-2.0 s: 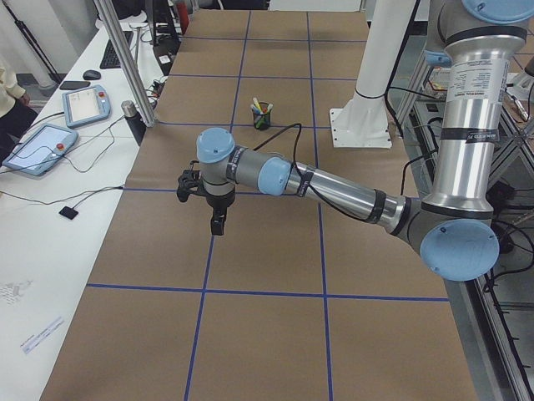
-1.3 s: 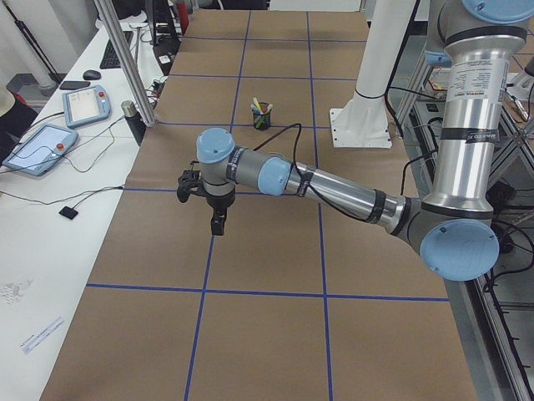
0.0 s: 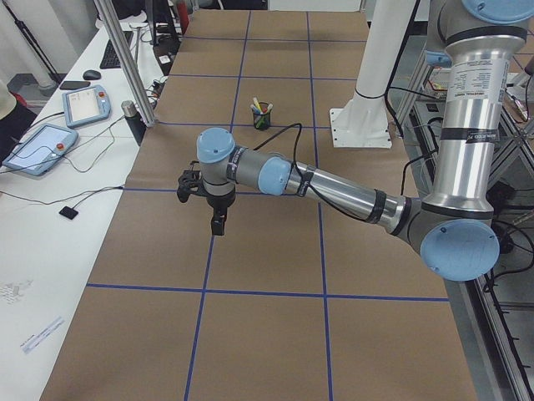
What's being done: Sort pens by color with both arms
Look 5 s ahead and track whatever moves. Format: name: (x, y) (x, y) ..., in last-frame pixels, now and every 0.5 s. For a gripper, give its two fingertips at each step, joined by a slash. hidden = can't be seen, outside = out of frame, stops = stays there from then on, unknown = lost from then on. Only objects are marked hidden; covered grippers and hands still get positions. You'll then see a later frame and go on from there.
robot's right gripper: (264, 5)/outside (254, 5)/outside (240, 8)/(244, 4) (227, 18)/(234, 14) (225, 38)/(232, 34) (229, 59)/(238, 53) (240, 78)/(247, 70) (242, 78)/(248, 68) (239, 79)/(246, 67) (238, 95)/(244, 83) (246, 105)/(251, 95)

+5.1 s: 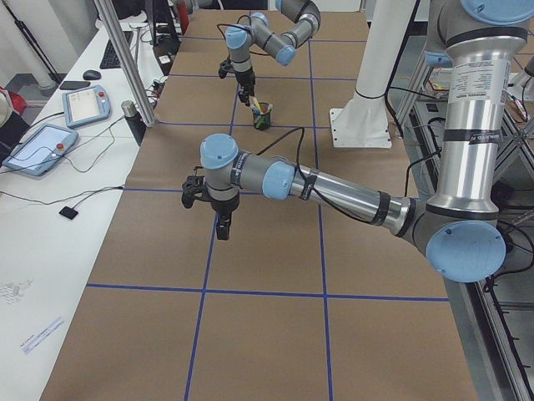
robot's right gripper: (247, 106)/(251, 96) (249, 106)/(253, 98) (253, 109)/(256, 101) (253, 108)/(255, 102) (253, 108)/(255, 102) (252, 108)/(254, 102) (251, 107)/(252, 102) (248, 110)/(249, 105) (248, 111)/(248, 106) (249, 111)/(250, 106) (252, 109)/(253, 104)

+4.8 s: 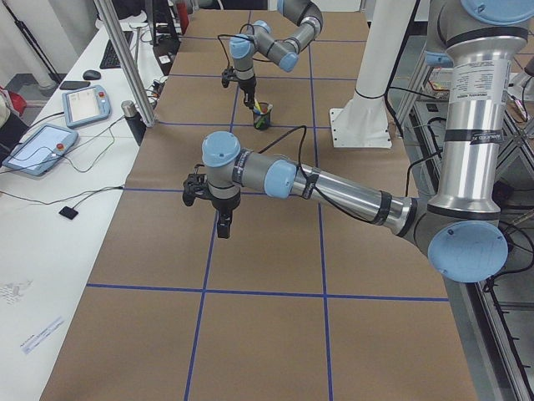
blue pen: (259, 115) (259, 115) (259, 115) (260, 115) (261, 114) (261, 110) (261, 106) (261, 98) (257, 85) (252, 76) (248, 67)
robot's right gripper: (251, 109)/(252, 104) (252, 108)/(253, 104) (253, 108)/(254, 105) (253, 108)/(254, 105) (254, 108)/(255, 105) (255, 107)/(255, 104) (252, 100)/(253, 97) (253, 93)/(253, 90) (248, 79)/(249, 76) (244, 66)/(245, 63) (241, 55)/(242, 53)

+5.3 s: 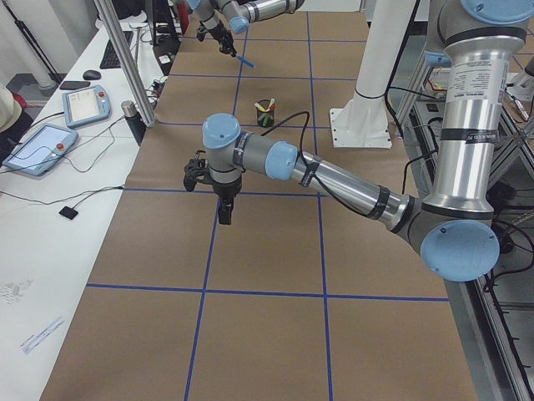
blue pen: (244, 61) (245, 63) (245, 66) (246, 69) (248, 74) (250, 79) (251, 84) (250, 88) stops
robot's left gripper: (227, 223)/(232, 198) (228, 222)/(233, 197) (228, 221)/(233, 196) (228, 220)/(233, 195) (228, 219)/(233, 194) (228, 218)/(233, 193) (225, 215)/(231, 190) (224, 213)/(230, 188) (221, 199)/(226, 174) (229, 172)/(232, 149) (242, 155)/(243, 133)
robot's right gripper: (235, 56)/(235, 54) (235, 60)/(236, 58) (236, 63)/(236, 61) (235, 65)/(235, 63) (237, 70)/(238, 68) (241, 77)/(241, 75) (242, 80)/(242, 79) (242, 81)/(242, 78) (239, 79)/(239, 74) (227, 53)/(229, 44) (223, 23)/(229, 14)

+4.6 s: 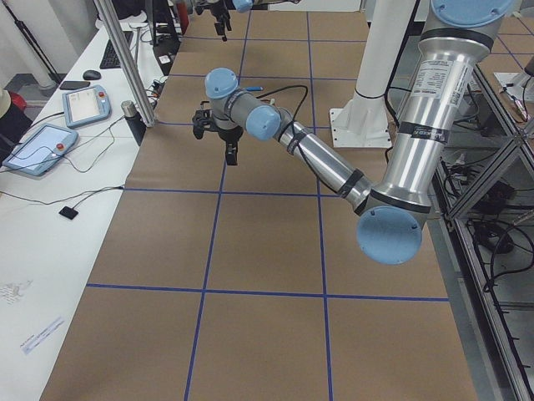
robot's left gripper: (232, 166)/(235, 144) (245, 149)/(246, 128) (257, 133)/(257, 113) (264, 125)/(264, 106) (269, 123)/(269, 104) (275, 118)/(274, 99) (275, 113)/(274, 96) (272, 112)/(271, 99) (273, 113)/(273, 102) stops
robot's right gripper: (226, 44)/(230, 35) (224, 15)/(230, 7) (228, 7)/outside (231, 8)/outside (233, 10)/(244, 2) (233, 9)/(244, 1) (238, 8)/(249, 0) stops

